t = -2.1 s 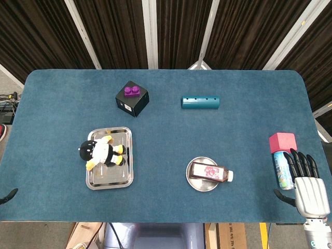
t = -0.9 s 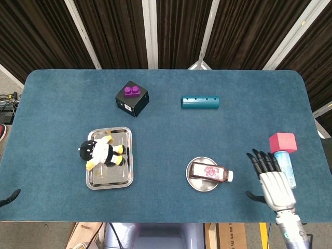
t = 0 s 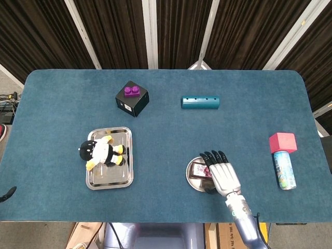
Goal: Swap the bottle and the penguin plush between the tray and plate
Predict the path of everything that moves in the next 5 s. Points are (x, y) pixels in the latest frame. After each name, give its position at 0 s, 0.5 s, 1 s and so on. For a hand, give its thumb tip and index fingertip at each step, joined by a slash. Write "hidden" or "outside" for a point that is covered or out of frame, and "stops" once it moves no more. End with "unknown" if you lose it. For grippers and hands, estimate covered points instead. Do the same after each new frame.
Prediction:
brown juice bottle with white cap: (211, 172) (211, 172) (211, 172) (212, 172) (201, 162) (182, 141) (170, 143) (166, 145) stops
left hand: (16, 187)/(0, 154) (16, 186)/(0, 153) (17, 186)/(0, 153) (16, 186)/(0, 153) (14, 187)/(0, 153) (13, 185)/(0, 151) (13, 183)/(0, 150) (13, 183)/(0, 149) (20, 184)/(0, 149) (40, 184)/(29, 148) (73, 171)/(75, 134)
right hand: (205, 189)/(200, 154) (203, 184)/(200, 156) (204, 181)/(202, 160) (204, 179)/(203, 159) (193, 172)/(192, 149) (175, 151)/(172, 127) (164, 152)/(161, 130) (166, 156)/(158, 127) (196, 162)/(189, 127) (259, 177)/(270, 140) (272, 189)/(283, 151)

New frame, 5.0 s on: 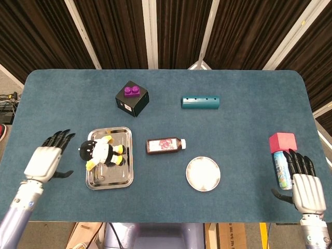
penguin plush: (102, 153) (102, 153) (101, 153) (106, 149) (144, 174) (159, 183) (156, 185) stops
left hand: (73, 171)/(75, 134) (99, 168)/(106, 133) (101, 164)/(107, 136) (105, 160)/(113, 136) (140, 187)/(153, 163) (155, 193)/(168, 170) (152, 192)/(168, 164) (148, 173)/(159, 137) (156, 161)/(163, 127) (161, 160)/(168, 130) (162, 158)/(169, 134)
right hand: (272, 189)/(283, 151) (270, 190)/(281, 152) (273, 189)/(286, 151) (274, 189)/(287, 151) (274, 188)/(288, 151) (275, 189)/(290, 151) (275, 189)/(290, 152) (276, 189)/(291, 152) (277, 188)/(292, 152) stops

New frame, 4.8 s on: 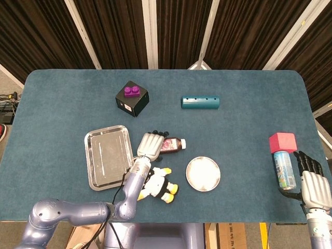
brown juice bottle with white cap: (165, 146) (166, 146) (128, 142) (103, 153) (108, 154) stops
penguin plush: (156, 185) (156, 185) (156, 185) (156, 185) (156, 185) (156, 185) (156, 185) (156, 185) (156, 185) (157, 186) (178, 174)
left hand: (162, 158)/(169, 133) (161, 157)/(169, 135) (121, 153)/(130, 130) (98, 163)/(104, 142) (103, 167)/(112, 140) (84, 171)/(86, 139) (50, 178)/(38, 145) (47, 176)/(33, 142) (44, 175)/(28, 140) (46, 173)/(30, 140) (46, 174)/(30, 140)
right hand: (279, 189)/(294, 152) (278, 189)/(294, 152) (276, 189)/(291, 153) (274, 189)/(289, 153) (276, 189)/(291, 153) (254, 192)/(260, 153) (203, 203)/(191, 163) (162, 213)/(142, 176) (158, 204)/(141, 170) (155, 200)/(144, 173) (174, 187)/(168, 160)

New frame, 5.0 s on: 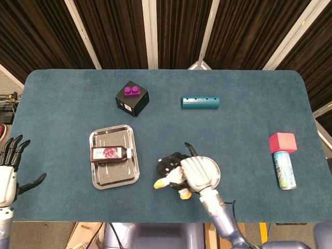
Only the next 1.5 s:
penguin plush: (178, 174) (202, 170) (205, 173) (206, 174)
left hand: (46, 174)/(30, 140) (45, 174)/(28, 141) (45, 175)/(29, 142) (43, 180)/(29, 147)
right hand: (174, 187)/(168, 160) (197, 181)/(190, 155) (203, 183)/(199, 150) (234, 180)/(239, 143)

